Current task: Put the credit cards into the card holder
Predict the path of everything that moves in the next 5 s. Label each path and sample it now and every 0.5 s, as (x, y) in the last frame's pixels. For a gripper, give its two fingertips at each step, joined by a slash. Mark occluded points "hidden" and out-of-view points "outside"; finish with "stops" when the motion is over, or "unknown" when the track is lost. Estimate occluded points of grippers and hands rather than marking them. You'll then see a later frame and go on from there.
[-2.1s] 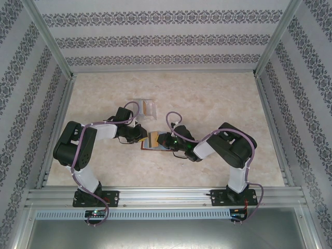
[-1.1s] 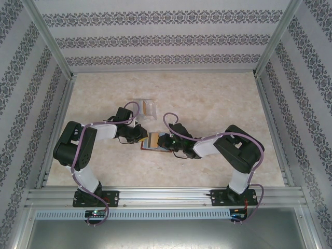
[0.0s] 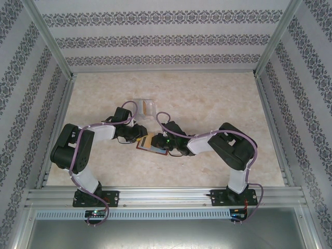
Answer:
brown card holder with blue sleeves: (153, 144) (151, 142) (153, 142) (153, 143) (153, 143) (152, 143) (152, 143) (151, 143) (151, 143) (148, 141) (146, 140)
robot's left gripper: (144, 138)/(148, 135) (139, 140)/(147, 136) (134, 137)/(143, 133) (125, 142)/(133, 137) (121, 144)/(128, 139) (122, 143)/(129, 139) (123, 143)/(130, 139) (126, 142)/(132, 137) (129, 144)/(135, 139) (131, 144)/(136, 140) (133, 143)/(136, 141)
robot's right gripper: (151, 142)/(152, 143) (153, 140)/(155, 141) (155, 137)/(158, 138) (143, 140)/(153, 138) (144, 146)/(156, 143) (142, 147)/(154, 143) (141, 147)/(154, 143) (144, 142)/(157, 139) (149, 147)/(162, 146) (145, 145)/(157, 145) (137, 143)/(148, 143)

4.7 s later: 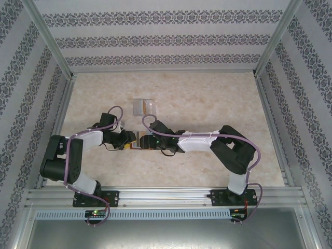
robot's right gripper: (143, 143)/(154, 143) (138, 142)/(148, 142) (148, 143)/(160, 143) (145, 142)/(157, 143) (141, 141)/(151, 141) (135, 141)/(145, 142) (131, 138)/(139, 140) (136, 136)/(142, 138) (148, 134)/(156, 135) (150, 141)/(159, 143) (142, 138)/(150, 139)

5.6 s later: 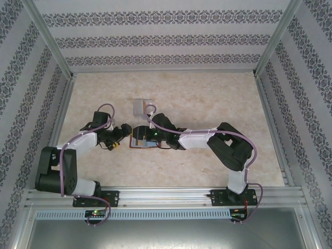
orange credit card: (145, 107) (145, 107) (145, 107) (145, 107) (145, 107) (144, 108) (136, 108) (133, 108) stops
clear plastic card stand: (145, 109) (145, 109) (145, 109) (145, 109) (145, 109) (144, 109) (137, 110) (134, 110) stops
robot's left gripper: (120, 143)/(132, 133) (109, 139)/(121, 127) (113, 123)/(126, 113) (133, 105)/(148, 101) (132, 107)/(147, 106) (131, 109)/(144, 108) (131, 107)/(140, 107) (130, 106)/(138, 106) (129, 107)/(138, 107) (127, 107)/(137, 107) (126, 108)/(135, 109)
robot's right gripper: (133, 134)/(141, 135) (129, 141)/(137, 142) (149, 119)/(157, 121) (177, 116)/(187, 118) (184, 118)/(194, 119) (186, 118)/(196, 120) stops

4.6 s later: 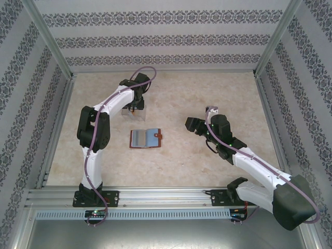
orange credit card: (133, 108) (132, 108) (130, 108) (130, 107) (135, 107) (140, 106) (152, 109) (157, 108) (154, 123) (150, 137) (149, 138)
clear plastic card stand: (134, 110) (133, 110) (131, 111) (129, 111) stops
robot's left gripper: (127, 107)/(137, 107) (126, 108)/(134, 109) (123, 107)/(130, 108) (124, 107)/(127, 107) (126, 107)/(127, 107) (135, 104)/(136, 104) (151, 111)/(152, 110) (153, 108)/(153, 108) (144, 114)/(150, 111) (125, 139)/(134, 136) (125, 144)/(133, 141)
robot's right gripper: (188, 119)/(198, 121) (188, 119)/(198, 121) (188, 119)/(198, 121) (188, 119)/(198, 121) (189, 119)/(199, 121) (173, 118)/(182, 120) (161, 108)/(164, 113) (161, 107)/(161, 108) (162, 116)/(162, 116) (153, 142)/(153, 142) (153, 135)/(153, 135)

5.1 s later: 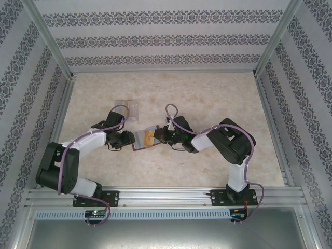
orange credit card: (149, 137) (150, 130) (153, 136) (151, 137) (150, 137) (148, 136) (148, 135) (147, 136) (146, 136) (145, 137) (143, 138)
robot's right gripper: (153, 135)/(153, 135) (153, 128)/(153, 128) (155, 134)/(155, 134) (153, 134)/(153, 134) (152, 135)/(152, 135) (151, 133)/(151, 133) (150, 132)/(150, 132) (150, 134)/(150, 134) (149, 134)/(149, 134) (146, 136)/(146, 136) (143, 136)/(143, 137)

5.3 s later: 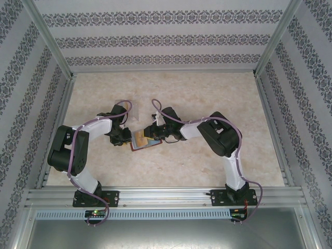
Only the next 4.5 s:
brown card holder with blue sleeves: (145, 139) (146, 139) (146, 141) (146, 143) (147, 143) (146, 144) (145, 146) stops
orange credit card: (142, 139) (142, 140) (141, 142) (140, 143) (142, 144) (141, 145) (139, 146) stops
robot's right gripper: (143, 136)/(144, 137) (144, 136)/(148, 137) (144, 140)/(146, 141) (144, 141)/(147, 141) (145, 142)/(148, 143) (142, 144)/(145, 143) (141, 144)/(144, 144) (139, 145)/(144, 145) (140, 146)/(144, 146) (139, 147)/(143, 148)

